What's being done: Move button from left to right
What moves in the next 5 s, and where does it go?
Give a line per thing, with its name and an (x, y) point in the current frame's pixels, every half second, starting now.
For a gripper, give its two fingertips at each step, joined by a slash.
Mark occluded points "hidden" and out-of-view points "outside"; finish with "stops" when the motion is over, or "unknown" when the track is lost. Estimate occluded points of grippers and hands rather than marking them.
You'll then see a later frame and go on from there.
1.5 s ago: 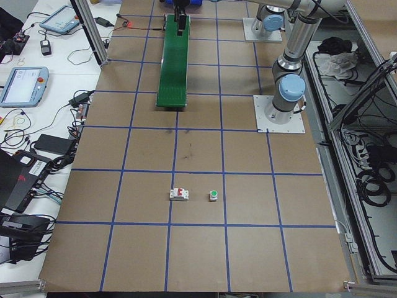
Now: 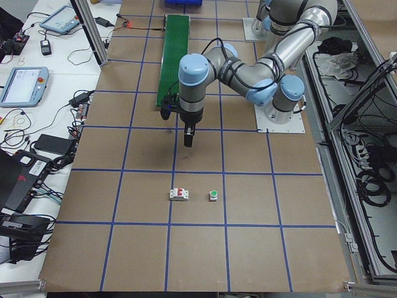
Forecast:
green push button: (213, 196) (213, 196) (213, 196) (213, 196) hidden hidden (213, 196) (198, 169) (181, 138) (166, 108) (166, 87)
right gripper: (187, 147)/(189, 138) (194, 167)/(195, 158) (200, 188)/(201, 179) (207, 208)/(207, 198) (210, 210)/(211, 200) (211, 208)/(212, 198) (212, 205)/(213, 197) (198, 177)/(198, 170) (181, 145)/(181, 138) (166, 114)/(167, 108) (166, 94)/(166, 87)

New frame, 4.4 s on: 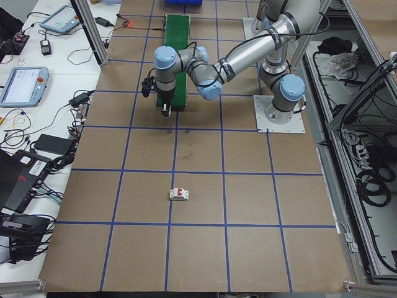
green push button: (166, 111) (166, 90) (168, 87) (170, 87) (171, 83) (171, 78) (172, 73) (172, 67) (173, 62) (173, 57) (174, 52)
right gripper: (166, 117)/(167, 110) (166, 97)/(166, 90) (168, 93)/(168, 87) (170, 91)/(170, 85) (172, 82)/(173, 75) (175, 71)/(175, 64) (178, 59)/(178, 52) (180, 50)/(180, 44) (181, 48)/(181, 42) (183, 46)/(183, 40) (185, 44)/(185, 37)

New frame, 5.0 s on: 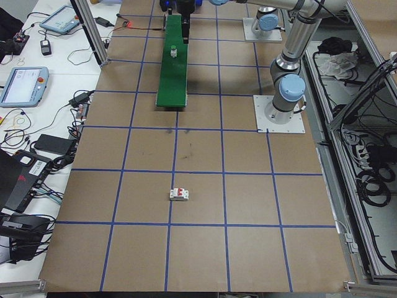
green push button: (174, 52) (174, 47) (175, 42) (175, 37) (176, 33) (176, 30) (176, 27) (175, 18) hidden hidden hidden
left gripper: (170, 15)/(171, 11) (171, 18)/(172, 13) (171, 20)/(173, 16) (172, 23)/(173, 18) (173, 24)/(174, 20) (174, 26)/(175, 22) (175, 28)/(175, 24) (175, 21)/(175, 17) outside outside outside

